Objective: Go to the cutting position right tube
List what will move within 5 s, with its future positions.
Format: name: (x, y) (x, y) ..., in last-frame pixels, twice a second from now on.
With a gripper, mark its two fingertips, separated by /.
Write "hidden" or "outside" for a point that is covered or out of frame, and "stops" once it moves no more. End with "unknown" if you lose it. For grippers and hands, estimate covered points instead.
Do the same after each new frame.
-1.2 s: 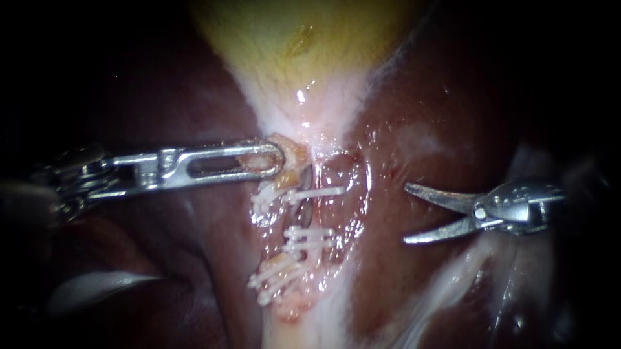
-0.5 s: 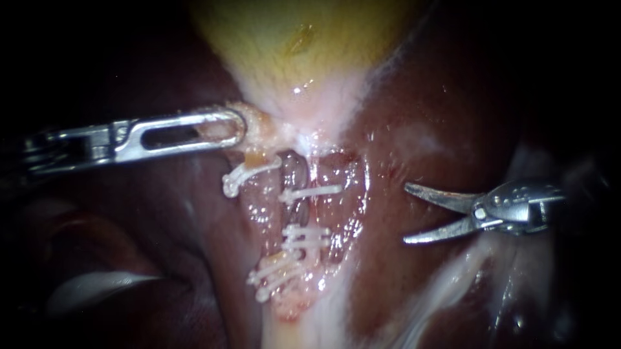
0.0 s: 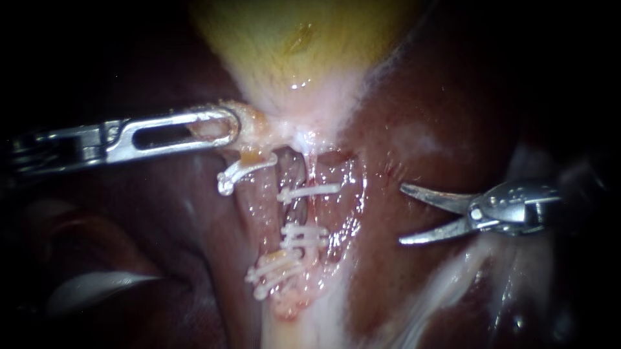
thin red tube with white clips: (310, 201) (310, 201) (310, 201) (310, 201) (309, 201) (308, 202) (307, 202) (302, 203) (301, 203) (291, 202) (288, 203)
right gripper: (401, 187)/(399, 240) (374, 190)/(368, 237) (348, 192)/(338, 233) (331, 198)/(315, 232) (319, 206)/(296, 233) (311, 211)/(285, 233) (304, 212)/(283, 235) (280, 212)/(282, 243) (275, 211)/(278, 242) (251, 209)/(258, 241) (234, 212)/(244, 245)

